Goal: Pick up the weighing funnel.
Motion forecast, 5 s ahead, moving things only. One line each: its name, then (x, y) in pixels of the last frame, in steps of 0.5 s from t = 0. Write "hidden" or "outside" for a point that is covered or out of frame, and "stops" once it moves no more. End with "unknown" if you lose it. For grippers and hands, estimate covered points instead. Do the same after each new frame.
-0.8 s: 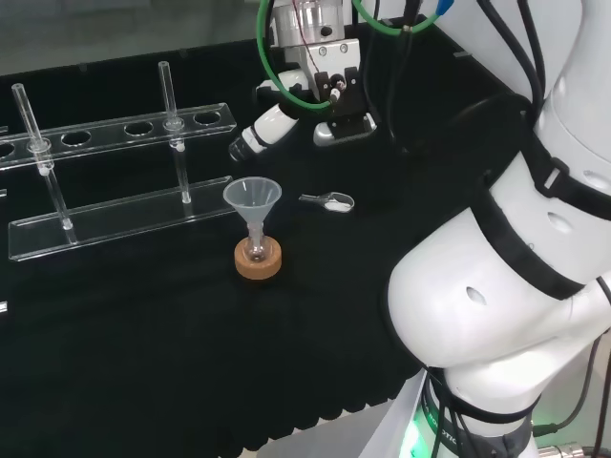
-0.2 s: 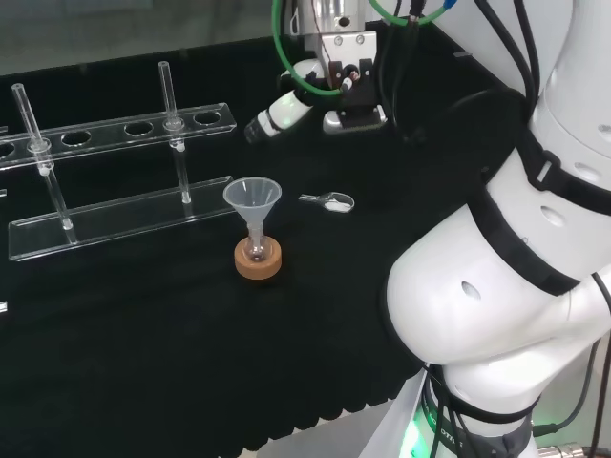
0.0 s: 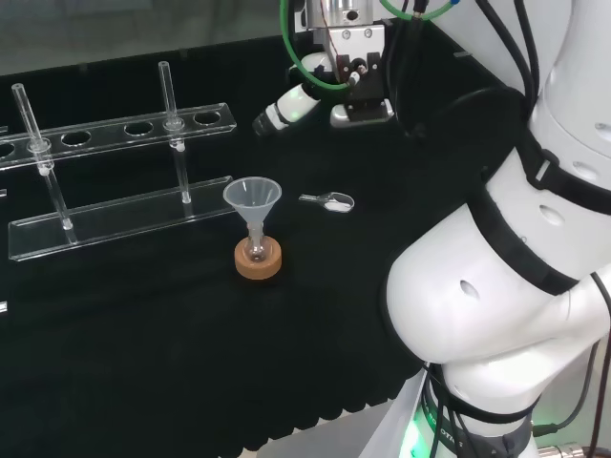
robot's hand: (279, 99) (318, 107) (334, 117) (320, 144) (345, 165) (339, 193) (334, 199) (332, 197) (334, 202) (338, 200) (343, 203)

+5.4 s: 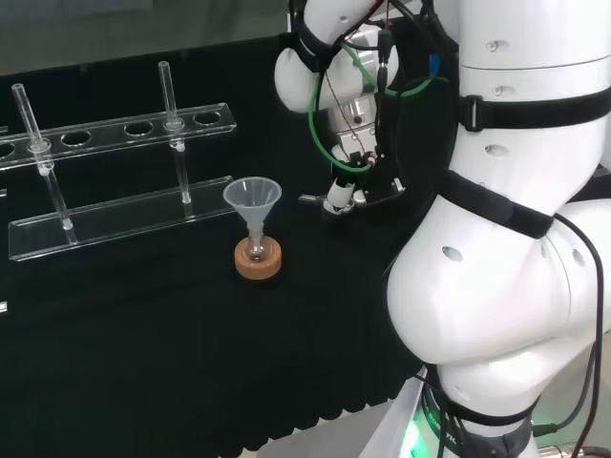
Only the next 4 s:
small glass weighing funnel with white powder: (329, 202) (330, 204) (330, 205) (333, 203) (334, 200) (335, 192) (334, 184) (333, 171) (335, 158)
robot's hand: (345, 201) (344, 205) (346, 207) (349, 206) (356, 203) (356, 194) (356, 189) (356, 174) (361, 158)

